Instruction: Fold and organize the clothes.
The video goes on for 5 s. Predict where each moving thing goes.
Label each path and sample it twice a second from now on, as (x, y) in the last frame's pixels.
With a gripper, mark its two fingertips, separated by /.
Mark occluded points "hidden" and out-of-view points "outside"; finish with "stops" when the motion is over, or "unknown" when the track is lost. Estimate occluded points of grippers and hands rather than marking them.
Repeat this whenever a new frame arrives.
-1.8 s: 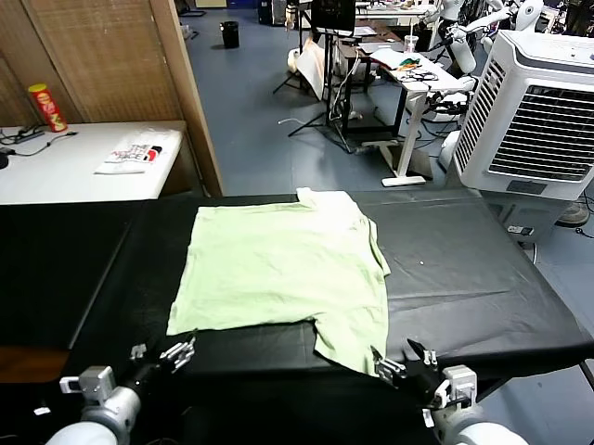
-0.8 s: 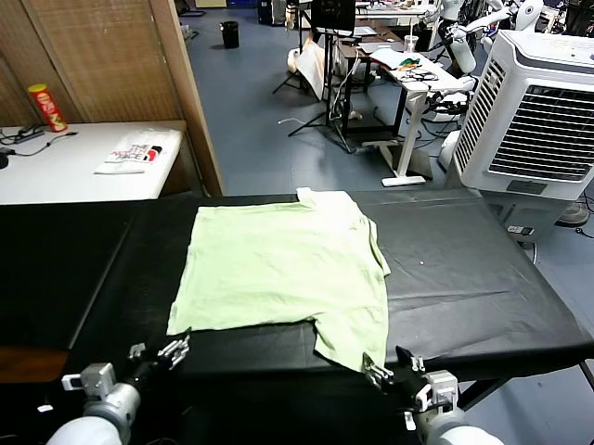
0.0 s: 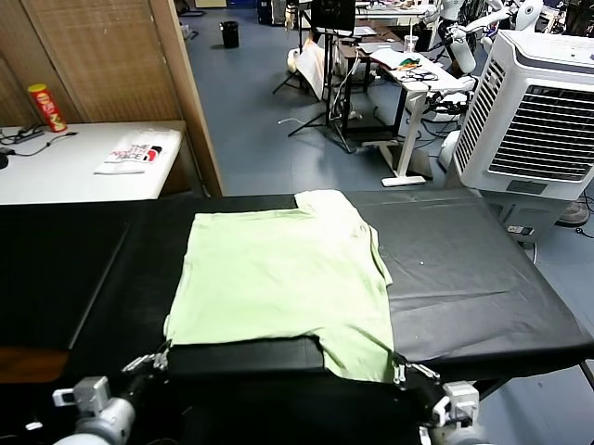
light green shirt: (285, 281) (284, 269) (282, 261) (281, 258) (281, 258) (281, 258) (281, 259) (281, 274) (279, 287) (278, 299) (277, 307)
robot's left gripper: (172, 342)/(175, 342) (168, 320)/(171, 320) (171, 282)/(174, 282) (169, 281)/(174, 280) (157, 292)/(192, 288) (161, 306)/(194, 302) (178, 303)/(181, 302) (164, 312)/(167, 312) (156, 357)/(160, 357) (135, 363)/(168, 366) (152, 296)/(188, 294)
robot's right gripper: (396, 350)/(392, 351) (391, 293)/(389, 294) (379, 264)/(376, 265) (384, 253)/(368, 258) (395, 281)/(362, 291) (379, 294)/(364, 300) (383, 297)/(380, 297) (393, 332)/(390, 333) (387, 358)/(383, 360) (407, 334)/(370, 347) (409, 249)/(377, 256)

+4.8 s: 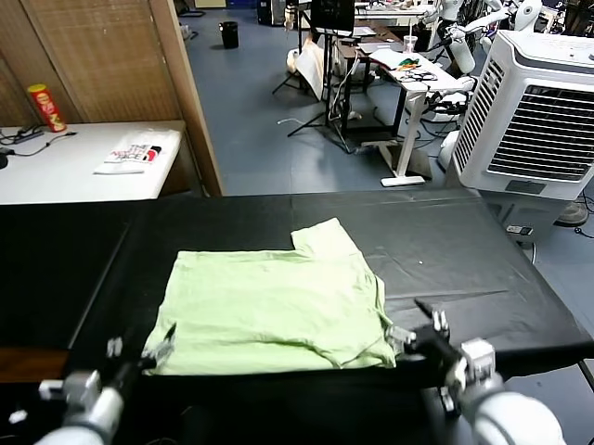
light green shirt: (277, 307) (277, 307) (277, 307) (277, 307) (277, 306) (276, 302) (275, 299) (276, 306) (276, 317) (275, 321) (274, 323)
robot's left gripper: (139, 330)/(179, 331) (169, 258)/(201, 256) (179, 256)/(208, 255) (173, 257)/(202, 253) (184, 258)/(191, 257) (186, 251)/(188, 250) (169, 242)/(172, 242) (171, 255)/(174, 255) (164, 282)/(167, 282) (159, 311)/(162, 311) (142, 319)/(165, 322)
robot's right gripper: (415, 279)/(380, 289) (393, 229)/(363, 233) (358, 224)/(332, 229) (351, 227)/(326, 232) (341, 230)/(336, 231) (347, 218)/(345, 219) (365, 222)/(363, 222) (380, 253)/(378, 254) (380, 290)/(377, 291) (375, 312)/(372, 313) (397, 301)/(365, 310)

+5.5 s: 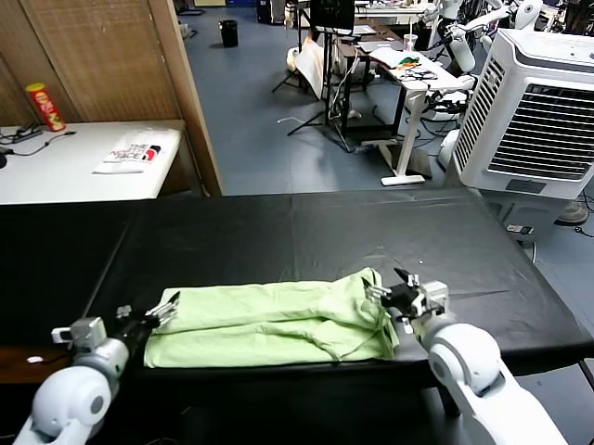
light green shirt: (274, 323) (274, 323) (269, 320) (263, 316) (262, 315) (262, 315) (246, 311) (234, 308) (222, 305) (231, 302) (232, 304)
robot's left gripper: (144, 299)/(179, 296) (159, 298)/(191, 292) (168, 293)/(171, 293) (152, 286)/(165, 285) (135, 299)/(170, 295) (146, 322)/(175, 317) (151, 314)/(155, 313) (80, 297)/(85, 297) (165, 288)/(170, 288) (244, 279)/(248, 279) (247, 285)/(267, 285)
robot's right gripper: (393, 268)/(361, 276) (383, 269)/(358, 274) (367, 268)/(364, 269) (374, 266)/(353, 271) (379, 271)/(346, 280) (377, 271)/(345, 281) (376, 271)/(343, 280) (375, 275)/(342, 284) (385, 281)/(351, 289) (390, 286)/(355, 293) (379, 285)/(345, 293)

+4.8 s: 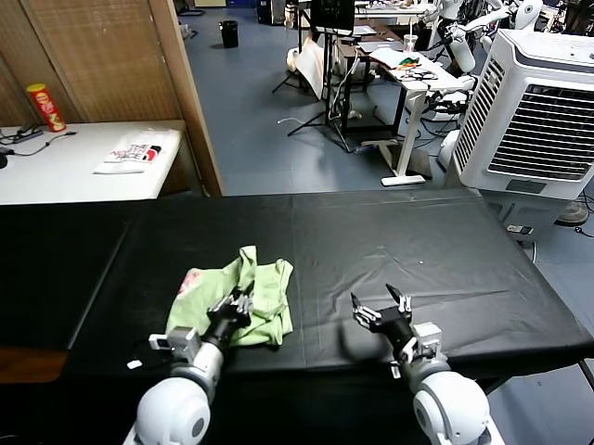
light green shirt: (232, 303) (232, 306) (232, 306) (232, 306) (232, 306) (232, 306) (217, 304) (147, 299) (136, 292) (145, 289) (199, 299)
robot's left gripper: (250, 282)/(255, 282) (236, 284)/(271, 284) (171, 291)/(209, 290) (164, 295)/(200, 291) (167, 304)/(198, 293) (174, 307)/(190, 295) (175, 299)/(177, 297) (110, 286)/(113, 285) (51, 256)/(56, 256) (143, 258)/(147, 258) (230, 275)/(234, 275)
robot's right gripper: (385, 286)/(351, 293) (355, 285)/(322, 295) (301, 280)/(270, 297) (321, 267)/(290, 284) (327, 271)/(294, 286) (328, 276)/(295, 291) (335, 279)/(301, 294) (339, 285)/(305, 299) (338, 288)/(303, 303) (352, 294)/(316, 308) (352, 297)/(317, 310)

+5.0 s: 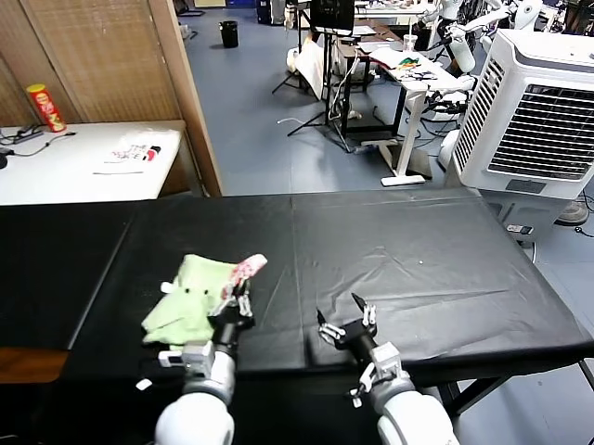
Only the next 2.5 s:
light green shirt: (199, 299) (226, 311) (226, 311) (242, 304) (251, 299) (251, 299)
robot's left gripper: (230, 275)/(234, 275) (245, 273)/(274, 277) (206, 277)/(246, 282) (183, 283)/(224, 286) (170, 292)/(211, 294) (149, 312)/(192, 312)
robot's right gripper: (352, 297)/(317, 310) (336, 303)/(303, 314) (306, 301)/(276, 305) (286, 294)/(283, 295) (321, 267)/(308, 274) (389, 293)/(350, 304)

